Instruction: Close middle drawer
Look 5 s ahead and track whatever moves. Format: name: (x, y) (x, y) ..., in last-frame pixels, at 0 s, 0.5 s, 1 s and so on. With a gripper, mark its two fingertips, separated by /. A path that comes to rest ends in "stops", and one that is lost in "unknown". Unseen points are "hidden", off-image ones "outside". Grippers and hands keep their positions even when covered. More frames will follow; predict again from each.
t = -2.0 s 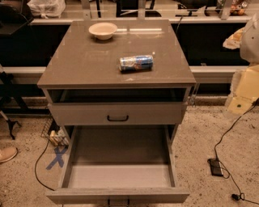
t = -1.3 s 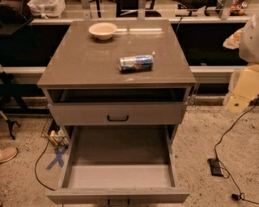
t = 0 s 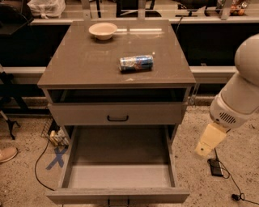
gray drawer with black handle: (120, 164) (120, 164) (120, 164) (120, 164) (120, 164) (120, 164) (120, 164) (120, 163) (120, 160) stops
robot gripper: (199, 156)/(196, 150) (192, 164)/(190, 157) (185, 177)/(182, 171) (178, 187)/(176, 181) (175, 196)/(173, 190) (176, 198)/(174, 192) (178, 205)/(176, 201) (178, 205)/(175, 205) (171, 205)/(169, 201) (166, 204)/(164, 197) (165, 203)/(163, 196)

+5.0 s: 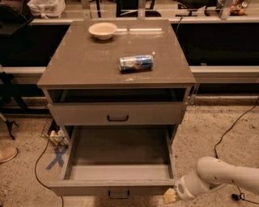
gray drawer with black handle: (120, 158) (120, 153) (120, 147) (121, 141) (121, 137) (121, 133) (121, 130) (121, 126) (121, 125) stops
robot gripper: (165, 203)/(163, 196) (161, 198)/(159, 191) (153, 187)/(152, 181) (144, 174)/(143, 168) (138, 166)/(137, 160) (134, 159)/(133, 154) (129, 153)/(129, 148) (126, 148)/(126, 143) (125, 145)/(124, 140) (126, 144)/(125, 139) (126, 143)/(126, 138)

